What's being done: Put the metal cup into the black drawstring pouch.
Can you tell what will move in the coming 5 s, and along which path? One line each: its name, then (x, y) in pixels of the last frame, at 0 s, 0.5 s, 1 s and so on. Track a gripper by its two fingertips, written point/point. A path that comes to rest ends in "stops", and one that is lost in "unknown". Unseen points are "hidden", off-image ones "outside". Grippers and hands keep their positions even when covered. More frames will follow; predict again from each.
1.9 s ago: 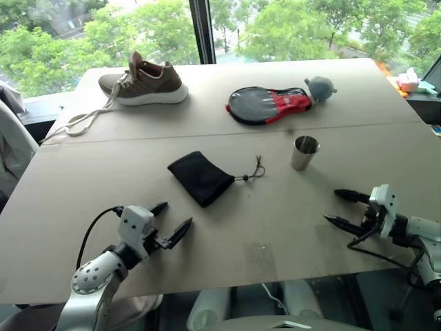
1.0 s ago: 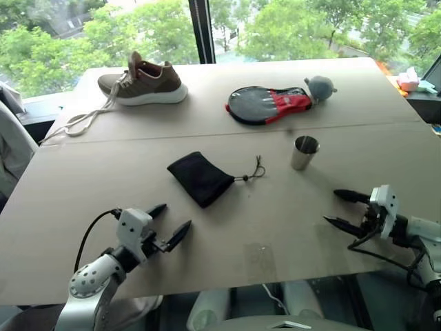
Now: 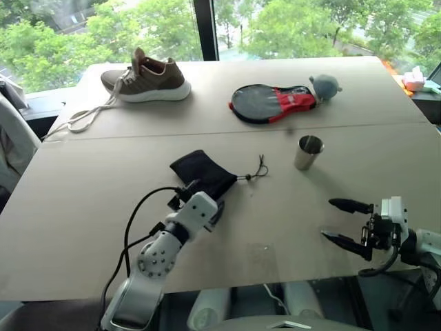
black drawstring pouch: (201, 179) (205, 177) (204, 169) (203, 161) (205, 153) (219, 140) (226, 137) (231, 138) (231, 138) (238, 142) (246, 147)
metal cup: (305, 152) (305, 152) (310, 155) (315, 157) (312, 155) (280, 138) (257, 140) (252, 137) (245, 144) hidden hidden
left gripper: (199, 180)/(224, 201) (191, 172)/(217, 198) (192, 168)/(209, 184) (192, 163)/(202, 171) (196, 156)/(200, 158) (211, 137)/(215, 140) (227, 133)/(231, 136) (233, 134)/(237, 137) (245, 134)/(248, 138) (243, 134)/(247, 138) (241, 134)/(245, 138)
right gripper: (328, 201)/(320, 232) (329, 199)/(320, 229) (324, 182)/(316, 209) (320, 165)/(312, 188) (309, 157)/(302, 168) (279, 143)/(275, 151) (254, 146)/(249, 152) (250, 144)/(245, 151) (244, 148)/(239, 157) (246, 143)/(238, 161) (247, 137)/(236, 166)

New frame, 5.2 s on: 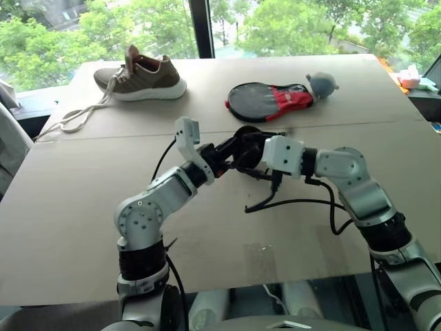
black drawstring pouch: (249, 148) (248, 152) (247, 152) (243, 146) (236, 139) (259, 150) (256, 136) (248, 136) (247, 138) (246, 141) (273, 113)
metal cup: hidden (248, 155) (248, 156) (246, 151) (243, 143) hidden hidden hidden hidden hidden hidden
left gripper: (240, 134)/(244, 138) (240, 132)/(243, 136) (242, 132)/(245, 135) (241, 127)/(245, 130) (239, 118)/(244, 121) (232, 132)/(246, 130) (253, 72)/(268, 79) (261, 85)/(272, 92) (262, 97)/(270, 102) (263, 108)/(267, 112) (265, 120)/(275, 129)
right gripper: (248, 135)/(236, 168) (253, 146)/(244, 174) (263, 159)/(254, 181) (265, 163)/(258, 178) (268, 165)/(267, 170) (292, 79)/(291, 84) (263, 43)/(261, 50) outside outside outside outside

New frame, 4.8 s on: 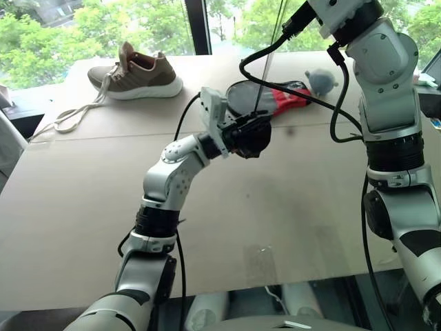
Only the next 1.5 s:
black drawstring pouch: (250, 137) (307, 77) (243, 163) (209, 184)
left gripper: (267, 111)/(271, 115) (263, 132)/(280, 150) (183, 107)/(203, 115) (175, 174)/(195, 188)

